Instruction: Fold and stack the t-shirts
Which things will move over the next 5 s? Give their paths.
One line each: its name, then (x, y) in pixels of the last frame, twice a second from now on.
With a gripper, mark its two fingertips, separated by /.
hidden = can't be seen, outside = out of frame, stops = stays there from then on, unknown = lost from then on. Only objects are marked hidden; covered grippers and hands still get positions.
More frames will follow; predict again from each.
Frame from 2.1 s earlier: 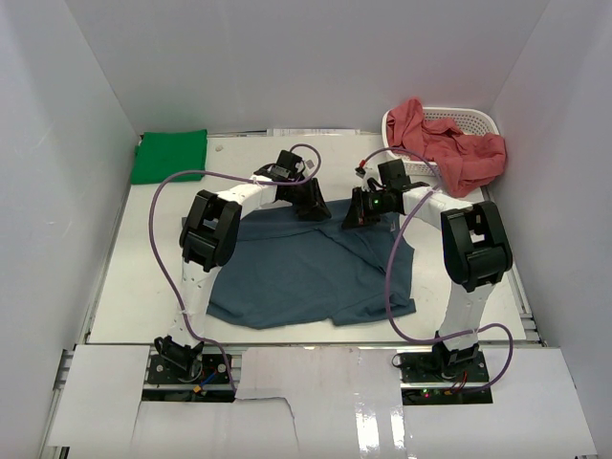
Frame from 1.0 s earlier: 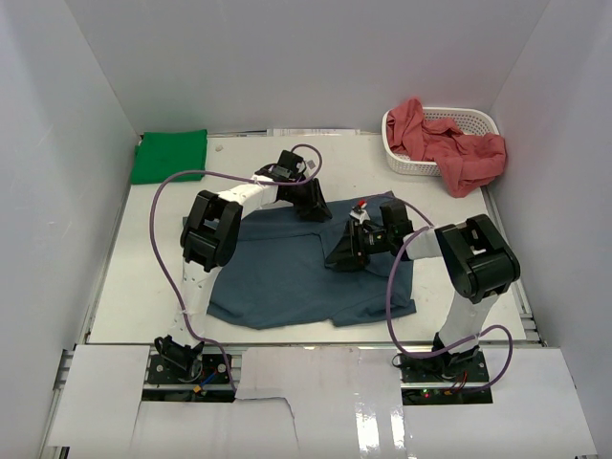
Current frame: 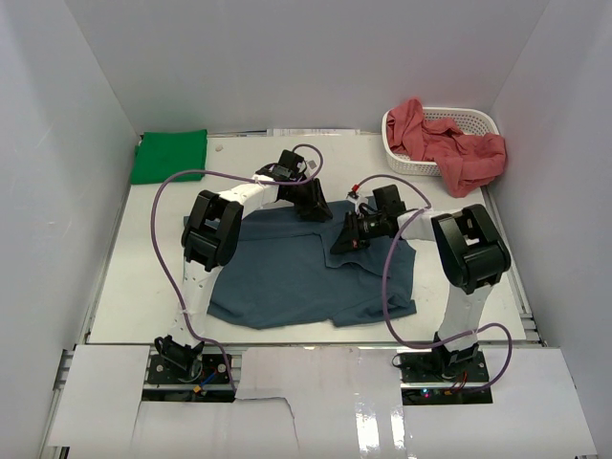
robot's left gripper: (325, 221)/(332, 217) (325, 221)/(332, 218) (326, 222)/(333, 219) (325, 222)/(333, 219) (296, 202)/(320, 198) (228, 246)/(255, 241) (227, 220)/(254, 214) (228, 229)/(254, 224) (228, 236)/(253, 232) stops
robot's right gripper: (331, 250)/(331, 250) (339, 256)/(339, 256) (342, 273)/(342, 273) (351, 244)/(352, 244) (357, 219)/(375, 219) (350, 246)/(374, 244) (339, 221)/(362, 219) (330, 217)/(353, 214) (330, 215)/(353, 211) (333, 211)/(356, 207) (334, 208)/(358, 203)

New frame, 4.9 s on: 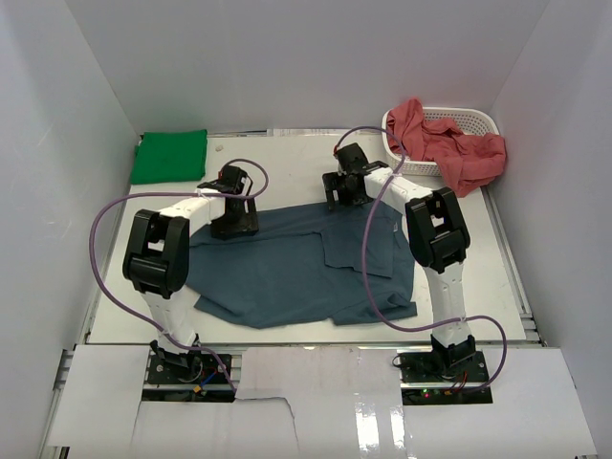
dark blue t-shirt: (307, 263) (309, 259) (309, 259) (309, 259) (309, 258) (308, 249) (305, 231) (303, 222) (302, 217) stops
robot's left gripper: (225, 238)/(250, 234) (229, 205)/(255, 200) (227, 222)/(253, 218) (227, 221)/(253, 219) (228, 226)/(254, 223) (229, 221)/(254, 218) (231, 195)/(255, 190) (229, 186)/(254, 181) (196, 173)/(225, 163) (170, 253)/(195, 235) (177, 270)/(194, 246)
robot's right gripper: (334, 208)/(357, 204) (335, 205)/(359, 201) (340, 198)/(366, 193) (340, 211)/(366, 205) (339, 216)/(364, 210) (335, 208)/(360, 203) (339, 185)/(363, 183) (339, 176)/(363, 174) (355, 159)/(383, 157) (374, 256)/(401, 255) (373, 267)/(399, 266)

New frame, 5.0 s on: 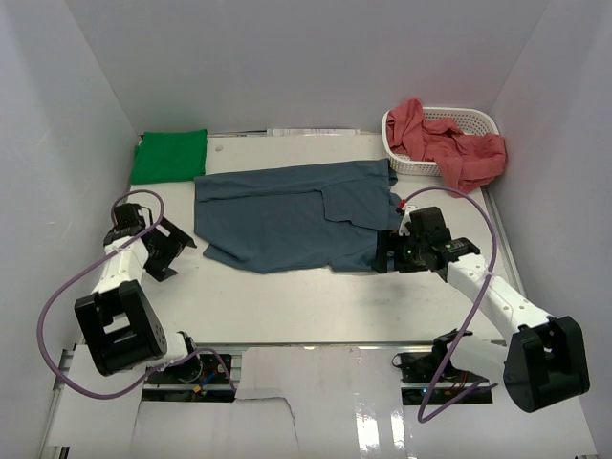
robot's left gripper: (177, 270)/(195, 246) (192, 271)/(203, 249) (200, 262)/(205, 246) (209, 250)/(211, 245) (201, 261)/(204, 256) (202, 260)/(206, 250) (206, 251)/(209, 245) (209, 249)/(209, 249) (206, 269)/(206, 269) (203, 267)/(203, 267) (201, 271)/(201, 271)
robot's right gripper: (373, 267)/(399, 266) (311, 247)/(332, 241) (314, 244)/(337, 237) (322, 251)/(346, 243) (324, 253)/(349, 246) (326, 256)/(350, 249) (327, 257)/(352, 249) (338, 257)/(364, 251) (378, 267)/(404, 270) (383, 264)/(409, 269) (385, 259)/(410, 264)

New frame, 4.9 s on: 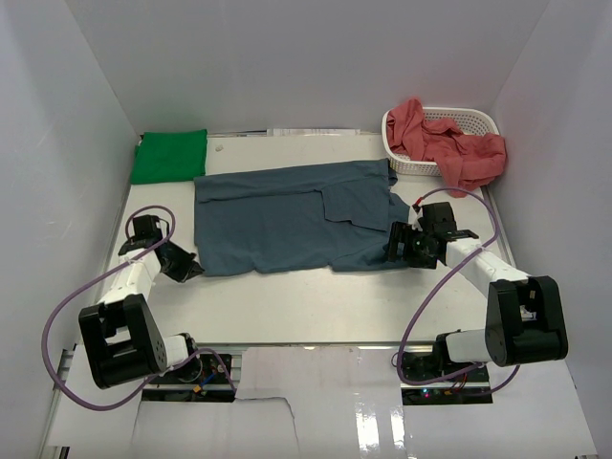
robot's left gripper: (202, 270)/(202, 270) (190, 278)/(199, 265) (224, 256)/(235, 245) (298, 254)/(311, 248) (314, 249)/(327, 244) (314, 248)/(327, 244) (313, 249)/(327, 244) (312, 249)/(326, 244) stops
robot's right gripper: (385, 259)/(410, 264) (384, 259)/(410, 264) (386, 258)/(411, 262) (384, 251)/(409, 256) (375, 247)/(397, 254) (367, 267)/(387, 281) (368, 254)/(377, 277) (394, 233)/(417, 244) (383, 292)/(405, 301) (384, 301)/(392, 306) (382, 298)/(384, 299)

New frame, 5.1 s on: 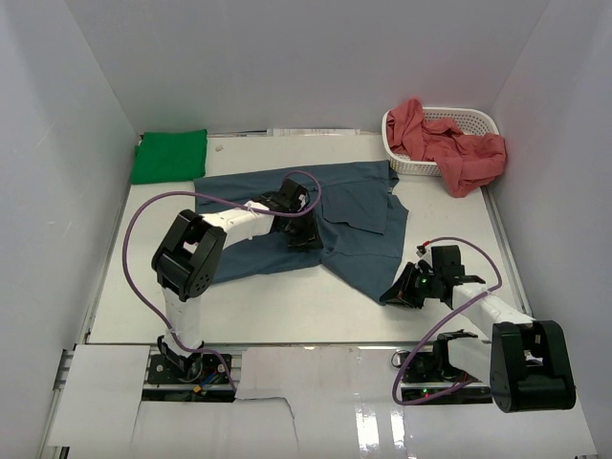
robot's left gripper: (308, 250)/(322, 246) (308, 250)/(321, 246) (306, 250)/(320, 247) (305, 250)/(319, 247) (305, 251)/(319, 247) (305, 250)/(319, 247) (304, 251)/(318, 247) (303, 251)/(317, 248) (301, 253)/(316, 250) (308, 237)/(322, 235) (305, 240)/(320, 237)
robot's right gripper: (382, 299)/(382, 299) (376, 296)/(376, 296) (388, 268)/(388, 268) (394, 240)/(394, 240) (395, 196)/(396, 213) (396, 195)/(415, 211) (393, 235)/(415, 240) (386, 228)/(406, 225) (390, 228)/(408, 224) (393, 212)/(406, 207) (395, 215)/(405, 211)

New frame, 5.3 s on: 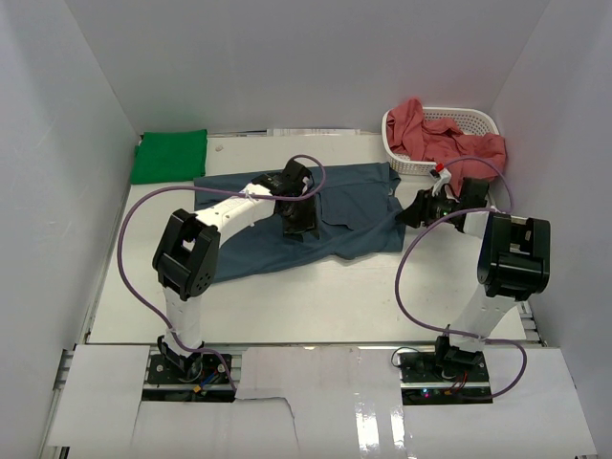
robot's left gripper: (304, 240)/(319, 238) (302, 240)/(317, 238) (301, 241)/(317, 238) (301, 241)/(316, 238) (300, 241)/(315, 238) (292, 234)/(307, 231) (234, 229)/(249, 221) (205, 274)/(225, 256) (205, 302)/(219, 278) (198, 293)/(205, 265) (204, 301)/(207, 276)
robot's right gripper: (395, 217)/(404, 214) (393, 219)/(400, 217) (395, 213)/(400, 212) (395, 216)/(399, 215) (397, 217)/(397, 217) (398, 214)/(398, 214) (401, 212)/(401, 212) (390, 228)/(390, 228) stops

